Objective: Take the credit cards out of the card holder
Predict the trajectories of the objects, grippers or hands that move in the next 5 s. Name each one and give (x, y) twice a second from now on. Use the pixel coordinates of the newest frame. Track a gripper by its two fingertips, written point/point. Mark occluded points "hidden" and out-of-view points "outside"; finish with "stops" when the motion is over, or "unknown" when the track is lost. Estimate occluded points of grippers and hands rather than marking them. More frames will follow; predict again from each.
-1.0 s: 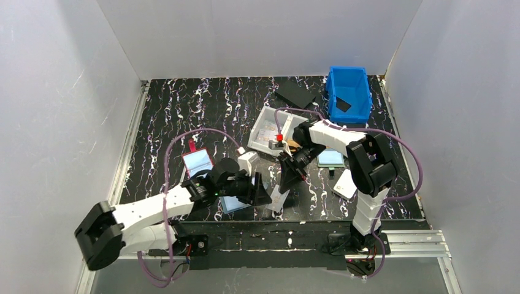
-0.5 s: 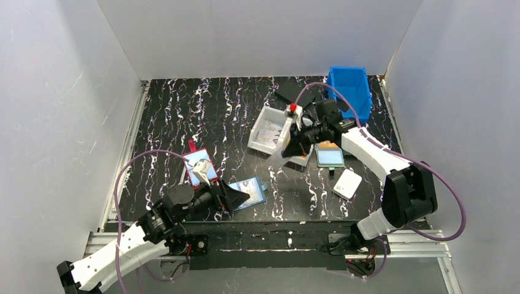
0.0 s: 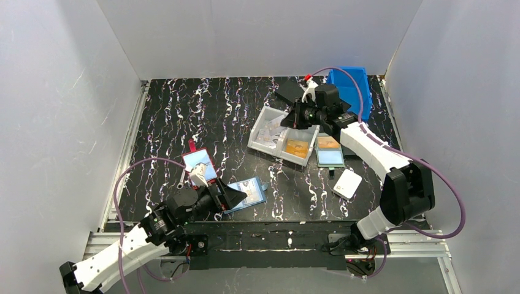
pale grey credit card: (277, 123) (273, 131) (269, 136) stops
robot's left gripper: (232, 197)/(246, 194) (232, 198)/(246, 195) (231, 199)/(245, 195) (231, 199)/(245, 195) (228, 198)/(243, 196) (208, 182)/(227, 184) (195, 153)/(221, 157) (195, 131)/(216, 124) (192, 133)/(209, 124) (190, 145)/(208, 139) (189, 149)/(207, 143)
robot's right gripper: (282, 122)/(282, 122) (279, 125)/(279, 125) (271, 126)/(271, 127) (267, 129)/(272, 130) (275, 117)/(287, 111) (318, 127)/(336, 113) (342, 107)/(366, 99) (347, 100)/(372, 92) (354, 98)/(380, 94) (360, 98)/(387, 97) (362, 99)/(389, 98)

